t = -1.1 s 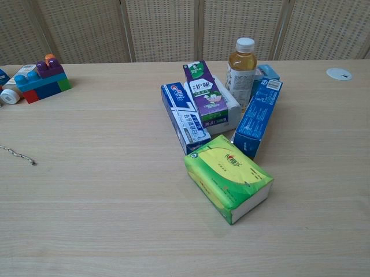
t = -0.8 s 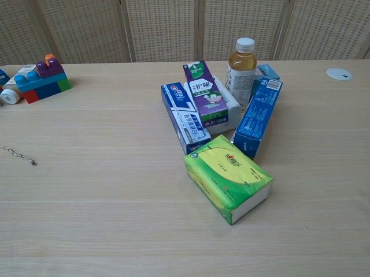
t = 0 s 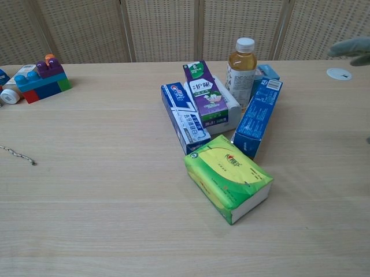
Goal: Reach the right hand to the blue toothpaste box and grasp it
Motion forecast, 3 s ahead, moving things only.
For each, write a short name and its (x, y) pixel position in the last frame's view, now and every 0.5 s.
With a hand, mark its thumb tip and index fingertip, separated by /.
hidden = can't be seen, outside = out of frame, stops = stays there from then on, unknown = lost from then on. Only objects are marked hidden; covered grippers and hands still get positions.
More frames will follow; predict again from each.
blue toothpaste box: (258, 118) (258, 118) (258, 118) (258, 118) (265, 122) (282, 121) (290, 113)
five-fingered robot hand: (368, 140)/(328, 54) (311, 138)/(274, 69) (290, 128)/(254, 73) (287, 131)/(251, 84) (287, 136)/(256, 101) (294, 132)/(275, 108) (299, 123)/(289, 99)

